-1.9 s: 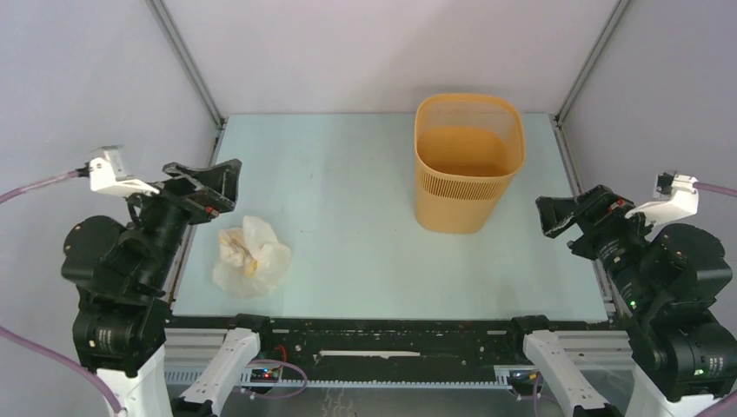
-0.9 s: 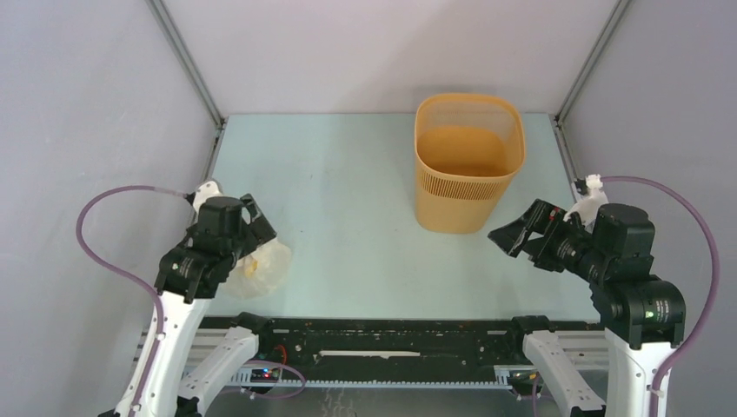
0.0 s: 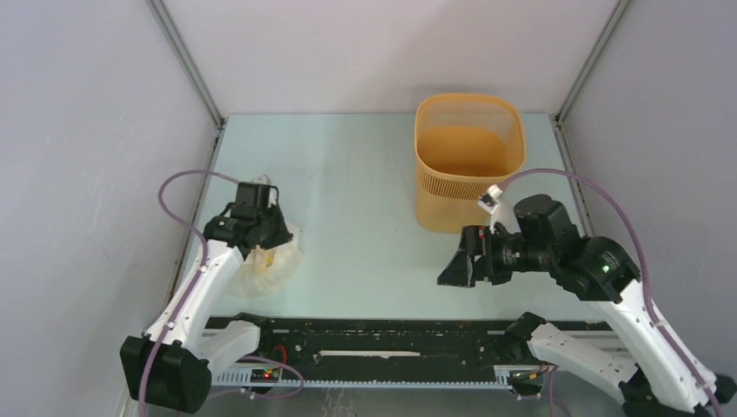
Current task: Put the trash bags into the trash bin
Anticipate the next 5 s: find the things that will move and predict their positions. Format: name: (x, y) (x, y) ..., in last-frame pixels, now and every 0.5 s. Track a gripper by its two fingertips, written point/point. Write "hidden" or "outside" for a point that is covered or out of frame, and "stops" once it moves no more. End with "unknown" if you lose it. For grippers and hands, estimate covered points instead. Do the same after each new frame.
translucent white trash bag: (263, 256) (333, 264) (355, 267) (356, 267) (356, 267) (362, 251) (373, 234) (388, 229) (396, 238) (401, 250) (396, 233)
robot's left gripper: (290, 237)/(290, 237) (377, 261)/(377, 261) (374, 249)/(403, 253) (308, 258)/(336, 246) (333, 259)/(347, 252) (344, 247)/(344, 247) (359, 223)/(359, 223) (362, 218)/(362, 218) (364, 225)/(364, 225) (369, 234)/(369, 234) (361, 214)/(363, 214)
robot's right gripper: (438, 280)/(463, 276) (422, 278)/(452, 280) (438, 276)/(466, 284) (404, 282)/(432, 286) (385, 271)/(418, 270) (394, 255)/(415, 252) (394, 280)/(414, 275) (421, 257)/(447, 248) (431, 221)/(451, 216) (421, 220)/(437, 215) (433, 207)/(433, 207)

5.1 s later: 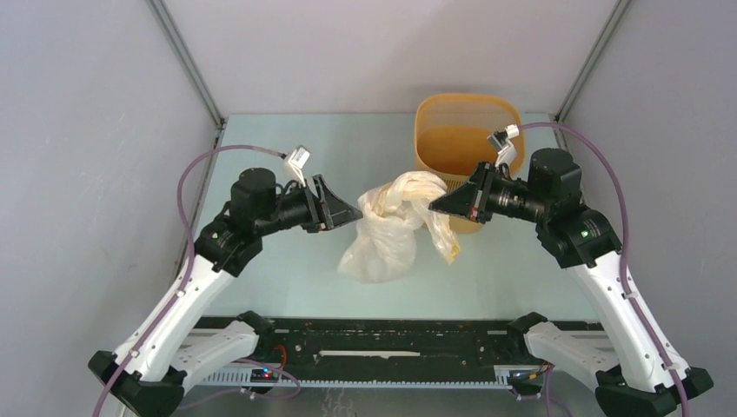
translucent white trash bag: (394, 226) (410, 225) (403, 225) (397, 226) (379, 223) (354, 217) (332, 217) (337, 190) (347, 190) (347, 220) (361, 219)
robot's left gripper: (349, 215)/(361, 213) (363, 233)/(382, 233) (336, 241)/(361, 234) (287, 228)/(316, 216) (358, 194)/(383, 192) (328, 173)/(328, 173) (312, 183)/(312, 183) (335, 144)/(335, 144) (335, 151)/(335, 151) (347, 160)/(347, 160) (352, 154)/(352, 154)
robot's right gripper: (431, 204)/(431, 204) (421, 187)/(421, 187) (424, 177)/(424, 177) (423, 179)/(423, 179) (414, 186)/(414, 186) (388, 191)/(388, 191) (386, 239)/(386, 239) (395, 234)/(415, 228) (390, 188)/(405, 186) (362, 205)/(372, 206) (371, 170)/(370, 174)

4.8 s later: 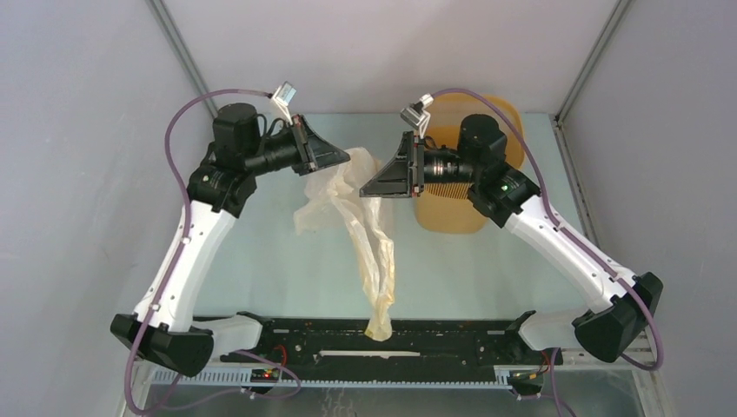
translucent white trash bag: (351, 220) (372, 217) (363, 195) (371, 207) (376, 206) (380, 205) (379, 205) (378, 205) (358, 217) (325, 211) (291, 168)
robot's left gripper: (349, 156)/(349, 156) (354, 148)/(354, 148) (352, 140)/(352, 140) (335, 150)/(346, 141) (339, 225)/(351, 219) (378, 246)/(384, 240) (374, 236)/(385, 228) (381, 238)/(388, 234) (310, 242)/(310, 242) (280, 124)/(280, 124) (294, 261)/(294, 261)
robot's right gripper: (360, 192)/(364, 194) (382, 158)/(382, 165) (382, 175)/(385, 180) (385, 169)/(385, 169) (389, 142)/(389, 142) (387, 138)/(387, 138) (389, 139)/(389, 139) (388, 139)/(388, 139) (393, 184)/(393, 184) (359, 139)/(359, 139) (371, 235)/(371, 235)

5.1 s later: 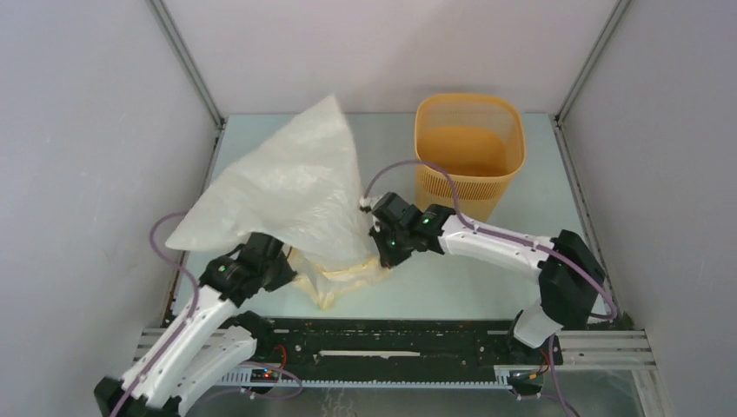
translucent white trash bag: (294, 202) (256, 111) (316, 200) (328, 186) (332, 195) (327, 225) (331, 235) (362, 227) (372, 216) (365, 208) (342, 208)
robot's left gripper: (291, 273)/(291, 273) (225, 97)/(225, 97) (313, 285)/(313, 285) (294, 130)/(294, 130) (287, 251)/(287, 251) (284, 214)/(284, 214) (248, 222)/(271, 224) (301, 261)/(318, 249) (351, 247)/(363, 235) (361, 217)/(361, 217) (305, 165)/(305, 165)
robot's right gripper: (383, 262)/(383, 262) (377, 109)/(377, 109) (398, 261)/(398, 261) (377, 146)/(377, 146) (391, 234)/(391, 234) (375, 160)/(375, 160) (379, 166)/(379, 166) (378, 139)/(378, 139) (370, 128)/(370, 128) (378, 127)/(378, 127) (383, 155)/(383, 155)

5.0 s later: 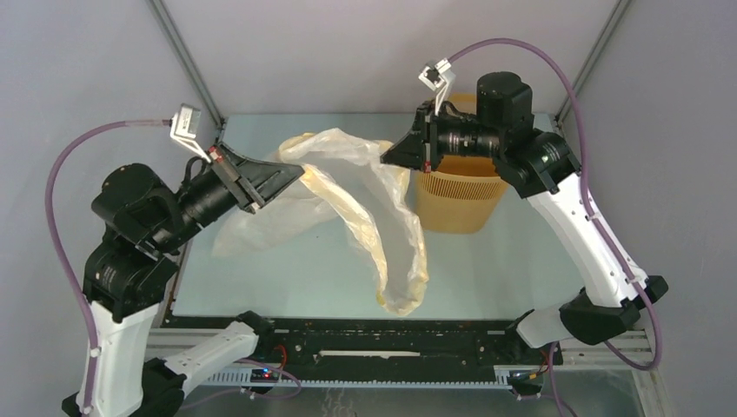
translucent white trash bag: (340, 208) (305, 212) (311, 196) (433, 91) (516, 62) (520, 71) (516, 91) (500, 141) (487, 158) (500, 170) (506, 132)
robot's left gripper: (305, 164)/(305, 164) (321, 134)/(321, 134) (312, 128)/(318, 125) (226, 121)/(243, 123) (303, 136)/(323, 128) (326, 141)/(342, 132) (333, 155)/(348, 147) (344, 145)/(360, 136) (396, 58)/(415, 49) (456, 117)/(474, 113) (450, 148)/(471, 144)
robot's right gripper: (381, 158)/(382, 158) (348, 201)/(365, 184) (359, 172)/(359, 172) (506, 23)/(506, 23) outside outside (583, 14)/(583, 14) (529, 118)/(529, 118) (509, 151)/(509, 151) (514, 145)/(514, 145) (528, 52)/(528, 52)

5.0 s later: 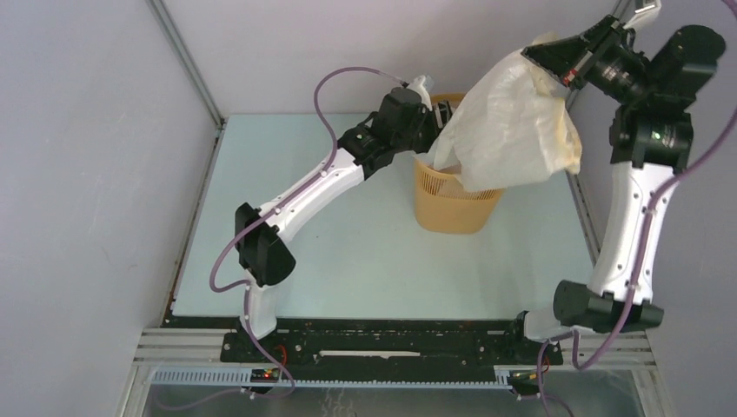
translucent white trash bag: (507, 129) (484, 131) (489, 139) (491, 146) (478, 150) (440, 165) (422, 171) (420, 176) (419, 173) (424, 169) (422, 162)
orange trash bin: (466, 161) (462, 172) (461, 172) (458, 172) (456, 176) (441, 199) (418, 190) stops
robot's left gripper: (448, 146)/(469, 141) (412, 122)/(436, 112) (397, 118)/(413, 111) (394, 169)/(415, 164) (404, 162)/(409, 161) (374, 170)/(374, 170) (355, 167)/(355, 167) (348, 168)/(365, 162) (382, 135)/(409, 134) (413, 167)/(431, 168) (398, 162)/(400, 161)
robot's right gripper: (525, 50)/(525, 50) (500, 70)/(500, 70) (527, 76)/(527, 76) (520, 94)/(520, 94) (498, 92)/(498, 92) (444, 111)/(444, 111) (437, 110)/(437, 110) (408, 143)/(408, 143) (419, 125)/(419, 125) (440, 111)/(440, 111) (428, 107)/(446, 113)

